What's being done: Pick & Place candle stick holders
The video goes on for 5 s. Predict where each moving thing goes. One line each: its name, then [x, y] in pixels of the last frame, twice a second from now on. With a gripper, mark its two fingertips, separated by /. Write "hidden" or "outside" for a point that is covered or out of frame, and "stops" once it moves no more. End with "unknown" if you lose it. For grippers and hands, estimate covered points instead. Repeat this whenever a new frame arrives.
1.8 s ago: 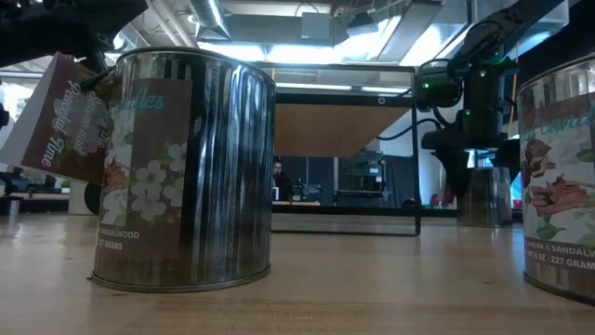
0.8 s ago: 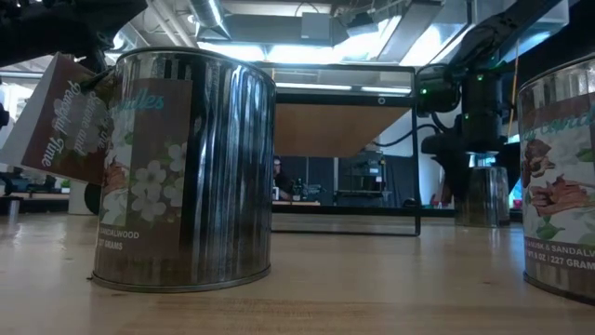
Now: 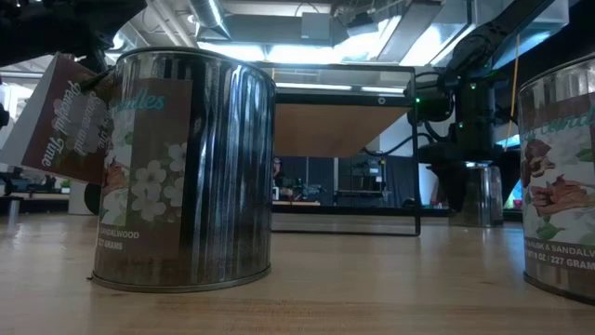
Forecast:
silver metal tin: [477, 195] [464, 152] [451, 108] [428, 72] [377, 70] [366, 78] [353, 86] [350, 92] [348, 97] [345, 99] [341, 101]
robot's left gripper: [145, 2]/[145, 2] [145, 2]/[145, 2] [145, 2]/[145, 2] [145, 2]/[145, 1] outside outside stops
robot's right gripper: [454, 213]/[495, 214] [470, 213]/[507, 213] [461, 144]/[492, 148] [414, 77]/[438, 91] [367, 80]/[382, 97] [357, 90]/[368, 105] [343, 95]/[357, 109] [342, 103]/[357, 116] [341, 109]/[357, 119] [333, 107]/[350, 118] [337, 108]/[358, 119]

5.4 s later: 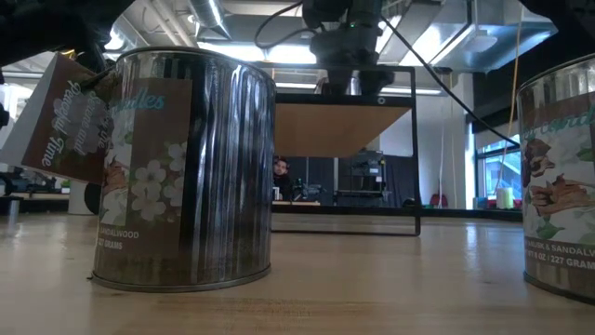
robot's right gripper: [336, 109]/[359, 119] [334, 108]/[365, 118] [332, 104]/[363, 114] [324, 40]/[351, 63] [325, 58]/[332, 63] [319, 81]/[319, 82] [328, 91]/[328, 91] [335, 92]/[335, 92] [336, 90]/[336, 90] [336, 40]/[336, 40] outside

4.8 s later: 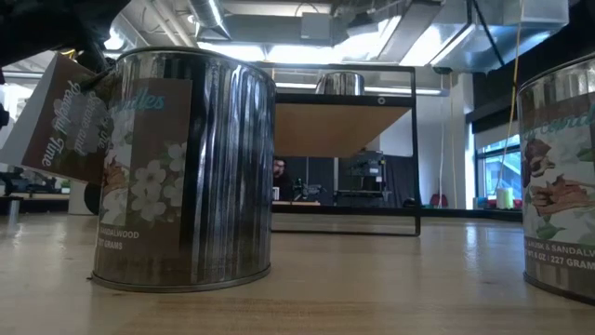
robot's left gripper: outside outside outside [231, 32]/[231, 31] [228, 33]/[228, 33] [244, 92]/[244, 92] [275, 52]/[275, 52] [229, 115]/[229, 115] [185, 137]/[185, 137] [170, 147]/[170, 147] [142, 179]/[149, 180]

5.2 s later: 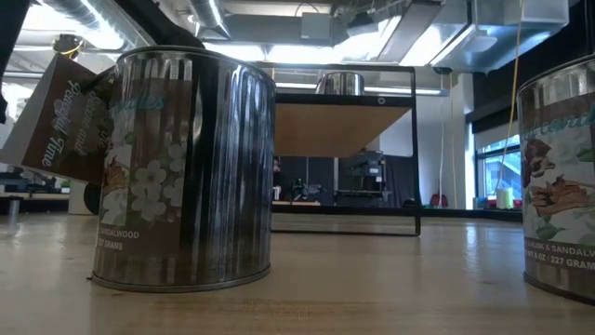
robot's left gripper: [159, 180]/[170, 181] [154, 189]/[169, 190] [151, 189]/[165, 192] [147, 194]/[165, 196] [148, 200]/[167, 203] [155, 201]/[172, 203] [159, 202]/[173, 203] [163, 204]/[176, 204] [158, 209]/[169, 210] [173, 195]/[174, 195] [230, 82]/[231, 82]

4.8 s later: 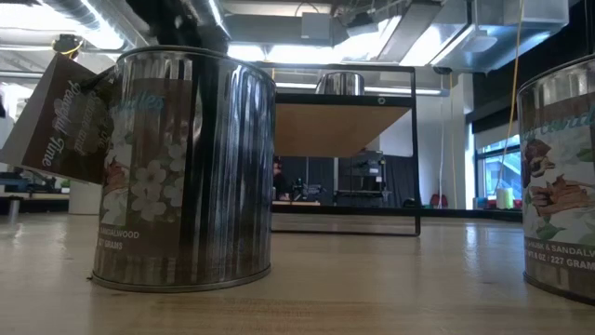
black candlestick holder: hidden [247, 26] [302, 62] [333, 67] [332, 76] [333, 82] [334, 85] stops
robot's left gripper: [200, 136]/[201, 136] [273, 31]/[274, 31] [326, 59]/[326, 58] [352, 66]/[353, 66] [350, 75]/[351, 75] [347, 86]/[347, 86] [346, 89]/[346, 88] [346, 90]/[347, 89] [347, 96]/[348, 95] stops

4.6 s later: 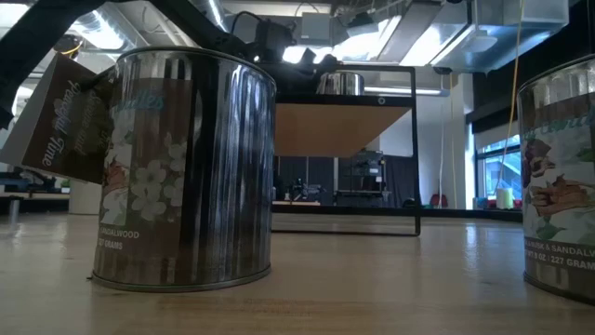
robot's left gripper: [346, 99]/[347, 97] [346, 98]/[348, 97] [346, 99]/[347, 98] [345, 100]/[347, 98] [346, 100]/[347, 98] [346, 101]/[347, 99] [343, 111]/[348, 107] [340, 113]/[349, 106] [328, 100]/[338, 94] [315, 110]/[324, 105] [295, 98]/[303, 91]

